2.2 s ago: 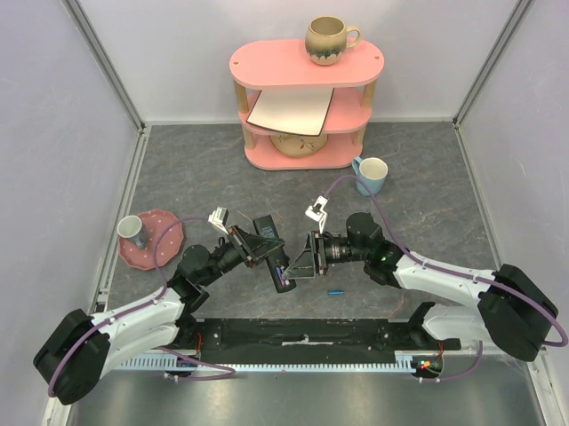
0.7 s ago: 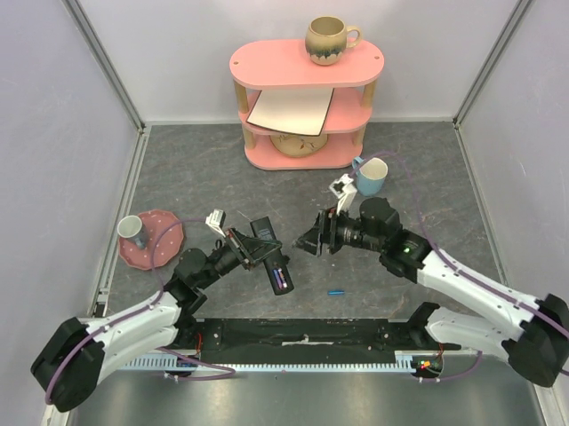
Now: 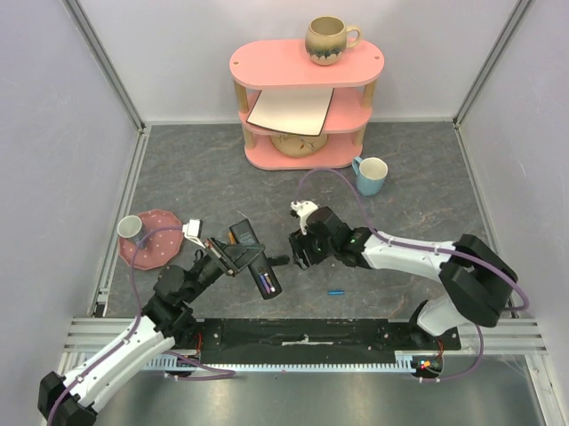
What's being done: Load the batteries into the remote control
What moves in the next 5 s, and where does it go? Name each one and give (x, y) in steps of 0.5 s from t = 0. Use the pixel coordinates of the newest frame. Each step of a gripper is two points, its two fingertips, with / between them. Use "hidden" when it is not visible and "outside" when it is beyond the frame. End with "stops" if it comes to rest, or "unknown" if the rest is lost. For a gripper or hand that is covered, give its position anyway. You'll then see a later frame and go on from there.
black battery cover: (278, 261) (278, 261) (280, 262) (299, 243) (314, 241) (326, 246) (335, 248) stops
robot's right gripper: (295, 259)/(309, 250) (286, 260)/(296, 254) (288, 256)/(290, 254) (309, 243)/(309, 243) (357, 219)/(357, 219) (350, 230)/(350, 230) (340, 241)/(344, 237) (331, 239)/(344, 232) (339, 246)/(352, 242) (334, 246)/(343, 243) (336, 243)/(336, 243)

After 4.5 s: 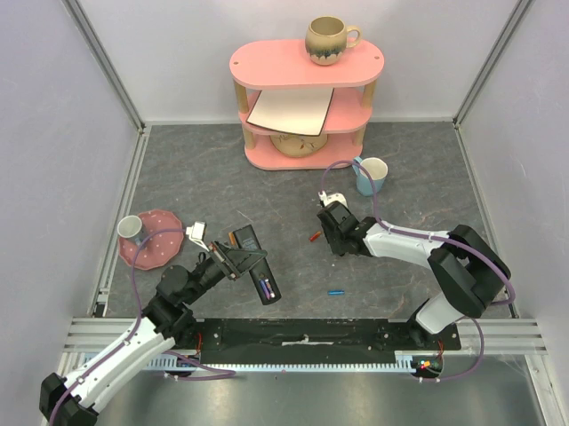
black battery cover: (337, 248) (335, 248) (334, 248) (333, 249) (335, 250) (336, 250) (335, 250) (336, 250) (323, 248) (312, 251) (312, 254)
robot's right gripper: (334, 246)/(343, 243) (335, 243)/(337, 243) (336, 249)/(342, 247) (333, 251)/(346, 248) (329, 248)/(343, 244) (325, 242)/(341, 237) (331, 251)/(343, 246) (334, 251)/(341, 248) (325, 253)/(330, 252) (309, 252)/(312, 253) (314, 252)/(321, 253)

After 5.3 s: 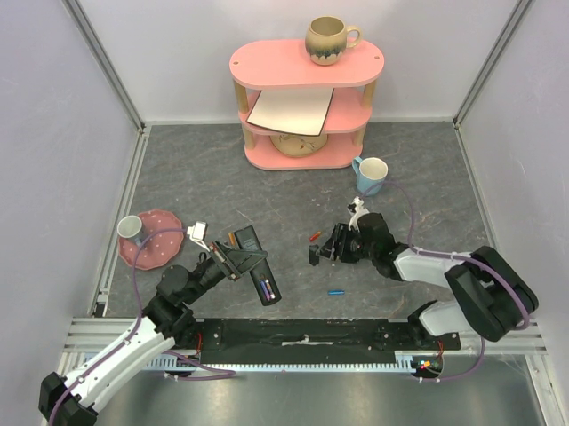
robot's right gripper: (318, 252)/(329, 253) (302, 251)/(316, 245) (306, 261)/(320, 253) (302, 256)/(316, 248) (303, 256)/(315, 248) (301, 253)/(314, 245) (300, 256)/(313, 248) (301, 255)/(311, 249) (305, 252)/(310, 249) (312, 249)/(312, 249) (322, 247)/(322, 247)

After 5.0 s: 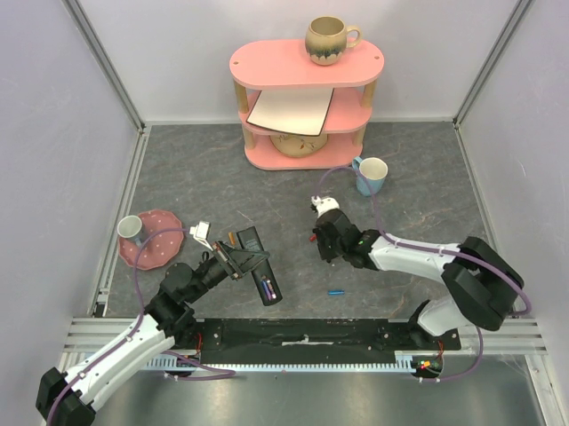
black battery cover: (325, 252) (317, 257) (318, 260) (318, 260) (318, 260) (322, 255) (347, 239) (355, 250) (341, 236) (329, 223) (320, 226)
robot's right gripper: (321, 247)/(321, 247) (315, 251)/(315, 251) (319, 253)/(326, 252) (310, 256)/(324, 248) (314, 264)/(328, 255) (319, 260)/(324, 257) (347, 239)/(352, 241) (356, 247)/(359, 252) (340, 228)/(346, 239) (333, 215)/(351, 226) (320, 226)/(343, 216)

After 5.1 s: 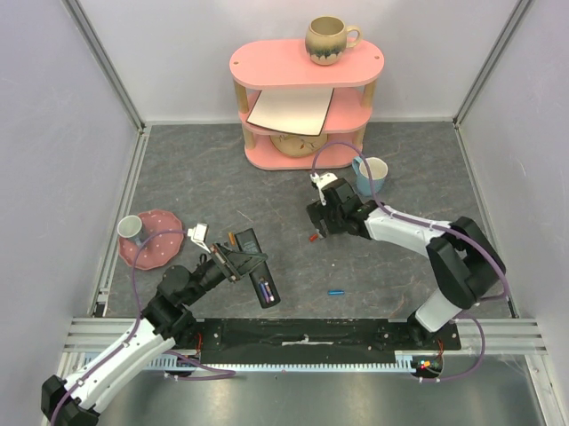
black battery cover: (319, 229) (321, 231) (324, 242) (325, 242) (326, 242) (326, 242) (328, 241) (328, 241) (328, 241) (328, 238) (318, 233)
robot's right gripper: (320, 229)/(342, 217) (319, 231)/(341, 220) (322, 243)/(345, 234) (332, 245)/(350, 239) (330, 243)/(341, 238) (326, 242)/(343, 234) (323, 238)/(333, 231) (321, 238)/(328, 235) (321, 238)/(330, 234) (330, 242)/(334, 240) (319, 222)/(323, 221)

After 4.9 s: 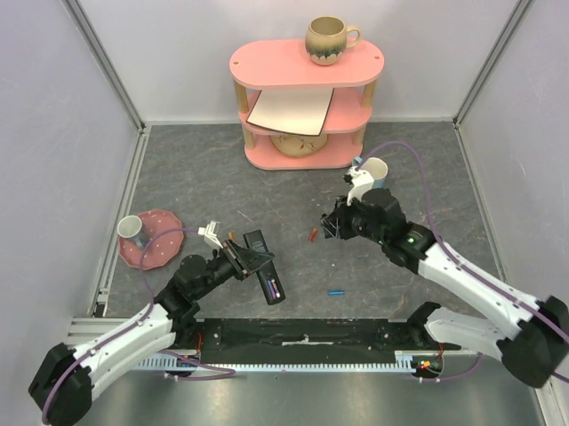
black remote control: (264, 267) (268, 253) (263, 240) stops
black battery cover: (326, 226) (299, 248) (284, 255) (282, 255) (279, 256) (279, 258) (279, 260) stops
robot's left gripper: (272, 255)/(273, 254) (275, 239)/(276, 238) (270, 226)/(270, 224) stops
robot's right gripper: (323, 222)/(327, 221) (294, 244)/(298, 241) (279, 250)/(283, 246) (279, 249)/(283, 246) (277, 249)/(281, 246) (276, 251)/(280, 248) (277, 251)/(281, 248) (275, 255)/(279, 251) (274, 255)/(279, 251) (273, 255)/(282, 248) (273, 254)/(282, 247)

